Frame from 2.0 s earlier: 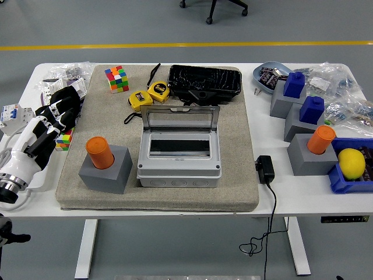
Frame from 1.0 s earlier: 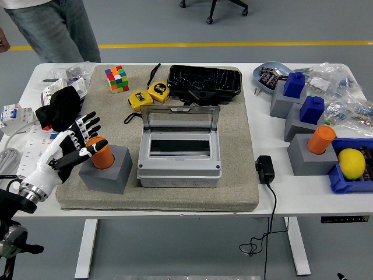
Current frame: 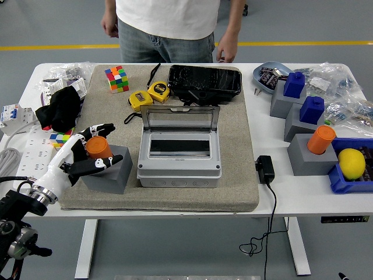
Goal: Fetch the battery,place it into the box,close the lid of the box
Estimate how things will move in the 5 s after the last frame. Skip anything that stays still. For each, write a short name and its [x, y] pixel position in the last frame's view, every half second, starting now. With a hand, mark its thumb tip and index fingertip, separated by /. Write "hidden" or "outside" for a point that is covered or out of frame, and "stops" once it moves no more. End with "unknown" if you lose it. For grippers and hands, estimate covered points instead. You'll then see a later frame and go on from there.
orange cylindrical battery: [100, 153] [100, 153] [96, 153] [86, 152] [86, 143] [97, 127] [127, 121] [173, 144] [189, 148] [187, 142] [184, 141]
left robot hand: [122, 157]/[112, 125] [122, 156]/[112, 136] [118, 150]/[108, 143] [107, 138]/[96, 142] [109, 127]/[95, 132] [128, 117]/[108, 116] [166, 124]/[142, 109] [208, 158]/[192, 126] [220, 167]/[209, 131] [216, 159]/[208, 127] [214, 156]/[205, 125]
human hand on the left: [117, 30]/[115, 36] [139, 31]/[138, 37] [142, 34]/[140, 39] [141, 36]/[139, 41] [142, 36]/[139, 42] [142, 37]/[140, 42] [142, 34]/[140, 39] [141, 25]/[140, 30] [132, 28]/[131, 33] [125, 33]/[124, 38] [123, 35]/[122, 40]
human hand on the right: [219, 60]/[224, 62] [232, 60]/[237, 63] [235, 58]/[239, 62] [227, 54]/[231, 57] [213, 54]/[218, 57] [205, 61]/[211, 64] [177, 88]/[185, 93] [176, 104]/[183, 109] [176, 108]/[184, 115] stops

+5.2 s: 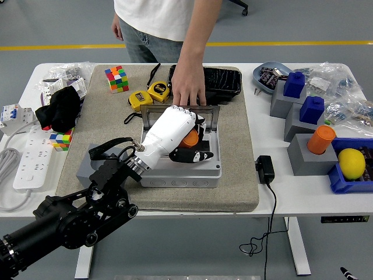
orange cylindrical battery: [183, 140] [176, 137] [175, 139] [174, 144] [174, 148] [174, 148] [174, 148] [176, 150] [178, 152] stops
left robot hand: [213, 155]/[205, 124] [206, 148]/[198, 120] [208, 150]/[198, 121] [210, 153]/[204, 121] [218, 164]/[219, 128] [232, 164]/[233, 138] [202, 102]/[221, 98] [164, 57]/[187, 60] [139, 45]/[149, 41] [173, 100]/[166, 85] [177, 126]/[166, 98]
human hand on the left: [122, 36]/[122, 41] [122, 37]/[122, 41] [122, 37]/[122, 42] [122, 37]/[122, 42] [122, 37]/[122, 42] [123, 34]/[123, 39] [125, 29]/[125, 34] [127, 27]/[127, 32] [129, 26]/[129, 31] [124, 35]/[123, 39] [123, 35]/[122, 39]
human hand on the right: [175, 107]/[183, 114] [176, 105]/[184, 114] [176, 105]/[184, 115] [176, 106]/[184, 116] [176, 109]/[184, 118] [212, 98]/[220, 105] [226, 123]/[238, 130] [232, 141]/[242, 148] [251, 132]/[255, 139] [178, 124]/[186, 126] [178, 124]/[186, 125]

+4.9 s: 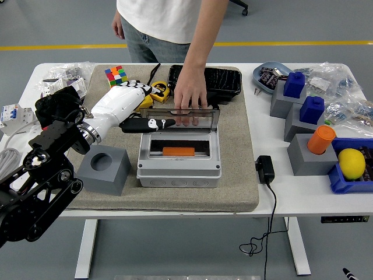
transparent box lid: [180, 120] [180, 123] [180, 128] [180, 140] [180, 145] stops
left robot hand: [174, 122]/[163, 94] [186, 144]/[176, 113] [189, 158]/[180, 123] [192, 169]/[184, 134] [166, 116]/[164, 94] [94, 75]/[90, 59] [23, 70]/[14, 53] [25, 69]/[27, 65] [28, 69]/[41, 71] [36, 72]/[46, 73] [43, 74]/[52, 74]
right robot hand: [344, 269]/[368, 279] [344, 268]/[369, 279] [346, 268]/[370, 279] [345, 268]/[370, 279] [344, 268]/[368, 279] [345, 269]/[369, 279] [346, 271]/[371, 279] [347, 275]/[371, 279] [344, 277]/[369, 279] outside outside
human hand on the right: [178, 124]/[186, 125] [178, 124]/[186, 125] [178, 123]/[186, 125] [178, 124]/[186, 125] [155, 84]/[169, 83] outside outside outside outside outside outside

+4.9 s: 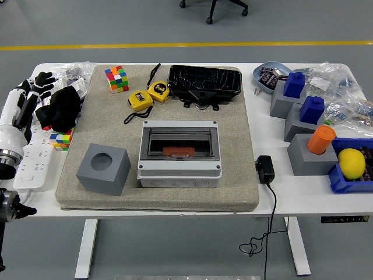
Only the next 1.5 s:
left robot hand: [43, 73]/[52, 74] [46, 74]/[54, 75] [45, 73]/[53, 72] [50, 73]/[58, 72]

